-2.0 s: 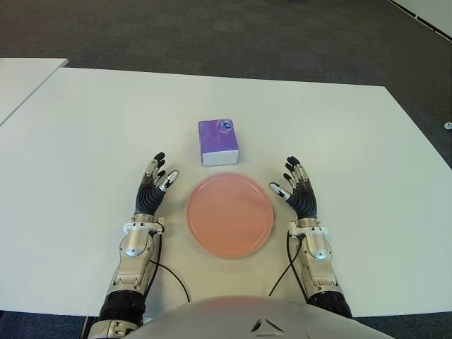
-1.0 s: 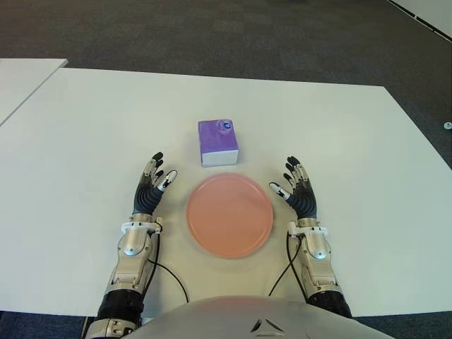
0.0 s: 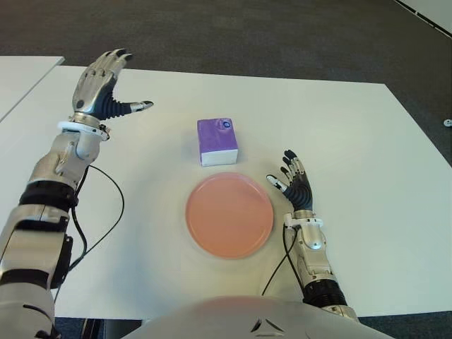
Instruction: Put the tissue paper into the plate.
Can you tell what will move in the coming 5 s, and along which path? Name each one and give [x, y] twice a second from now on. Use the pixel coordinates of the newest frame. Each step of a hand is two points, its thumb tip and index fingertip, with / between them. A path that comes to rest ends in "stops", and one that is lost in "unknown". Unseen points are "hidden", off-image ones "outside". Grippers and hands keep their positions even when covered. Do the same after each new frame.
left robot hand: [152, 104]/[131, 55] [157, 114]/[160, 67] [154, 125]/[174, 91] [158, 133]/[188, 108] [163, 129]/[195, 108] [176, 132]/[210, 112] [184, 130]/[218, 110] [192, 138]/[226, 119] [195, 143]/[229, 125] [193, 149]/[227, 131] [191, 153]/[223, 134]

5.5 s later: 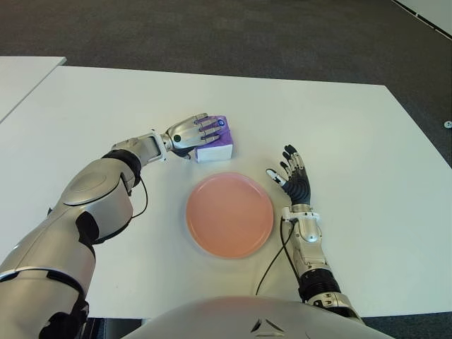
purple tissue pack: [213, 139] [210, 138] [208, 137] [199, 137] [182, 133] [166, 133] [161, 133] [155, 133] [153, 136] [162, 149] [171, 162]
left robot hand: [189, 157]/[220, 137] [191, 156]/[217, 136] [191, 156]/[215, 135] [182, 158]/[205, 133] [169, 157]/[187, 127] [155, 155]/[170, 124] [152, 155]/[164, 125] [148, 155]/[158, 125] [147, 158]/[156, 127] [153, 170]/[168, 139] [159, 182]/[180, 151]
right robot hand: [268, 170]/[287, 146] [268, 171]/[288, 147] [268, 175]/[287, 149] [267, 177]/[286, 151] stops

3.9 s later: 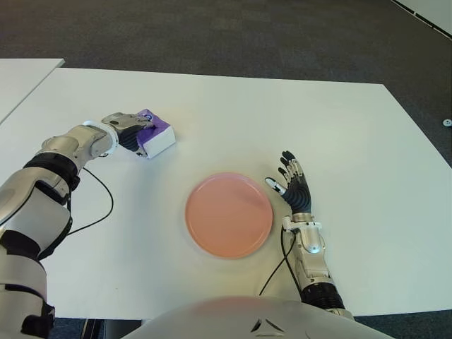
purple tissue pack: [151, 133] [160, 146] [169, 159] [177, 173] [177, 175] [178, 175] [175, 171] [165, 163] [159, 160] stops
pink plate: [230, 215] [230, 215] [230, 215] [234, 219] [236, 222] stops
left robot hand: [145, 155]/[154, 125] [152, 167]/[166, 137] [158, 179]/[178, 148] [162, 194]/[187, 163] [161, 196]/[188, 165] [163, 195]/[189, 165] [159, 191]/[184, 160] [147, 180]/[174, 147] [143, 158]/[175, 124] [143, 152]/[176, 119] [145, 151]/[177, 118]

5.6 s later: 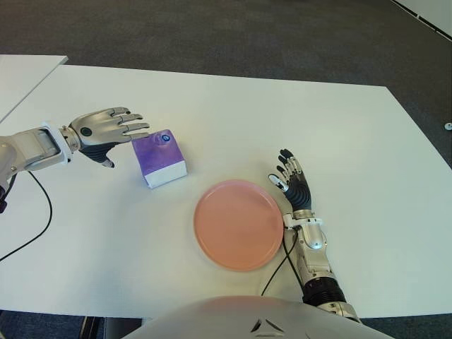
left robot hand: [113, 166]/[149, 134] [118, 174]/[145, 145] [116, 172]/[143, 143] [118, 172]/[144, 143] [131, 171]/[159, 139] [140, 169]/[171, 137] [146, 170]/[175, 136] [142, 174]/[170, 141] [143, 175]/[171, 145] [140, 171]/[170, 145] [136, 168]/[169, 144]
right robot hand: [270, 175]/[283, 150] [268, 177]/[283, 150] [268, 177]/[283, 150] [268, 178]/[282, 150] [267, 178]/[282, 150] [266, 178]/[282, 151] [266, 179]/[281, 151] [266, 179]/[281, 151] [266, 180]/[281, 152] [265, 181]/[281, 152] [264, 184]/[280, 153]

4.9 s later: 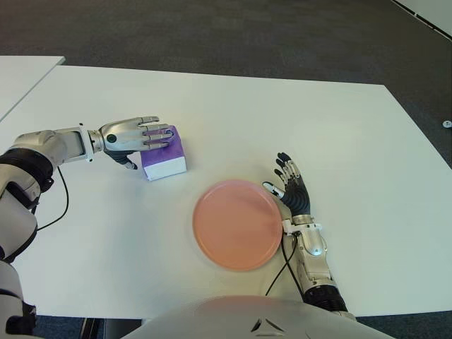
purple tissue pack: [162, 153] [162, 153] [163, 153] [166, 153] [170, 154] [174, 154] stops
left robot hand: [136, 168]/[169, 144] [136, 167]/[168, 144] [137, 167]/[169, 144] [143, 170]/[173, 146] [149, 173]/[177, 147] [154, 176]/[181, 148] [157, 178]/[181, 148] [161, 181]/[182, 148] [161, 180]/[182, 147] [155, 173]/[178, 145] [159, 169]/[178, 144]
right robot hand: [264, 184]/[280, 153] [264, 184]/[279, 153] [264, 184]/[279, 153] [264, 185]/[279, 155] [265, 187]/[279, 156] [265, 189]/[280, 158] [265, 191]/[280, 160] [265, 193]/[280, 162] [264, 194]/[280, 163] stops

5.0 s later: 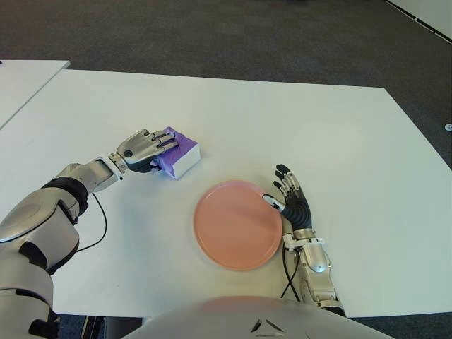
purple tissue pack: [174, 153] [174, 153] [174, 152] [175, 151] [181, 150] [190, 149] [189, 146] [185, 136] [177, 114] [197, 127] [218, 154]
left robot hand: [159, 169]/[178, 144] [160, 168]/[178, 144] [160, 167]/[177, 144] [162, 168]/[176, 143] [177, 170]/[175, 140] [188, 169]/[182, 141] [189, 166]/[180, 139] [187, 157]/[175, 130] [180, 138]/[164, 108] [190, 152]/[184, 115] [202, 177]/[207, 137]

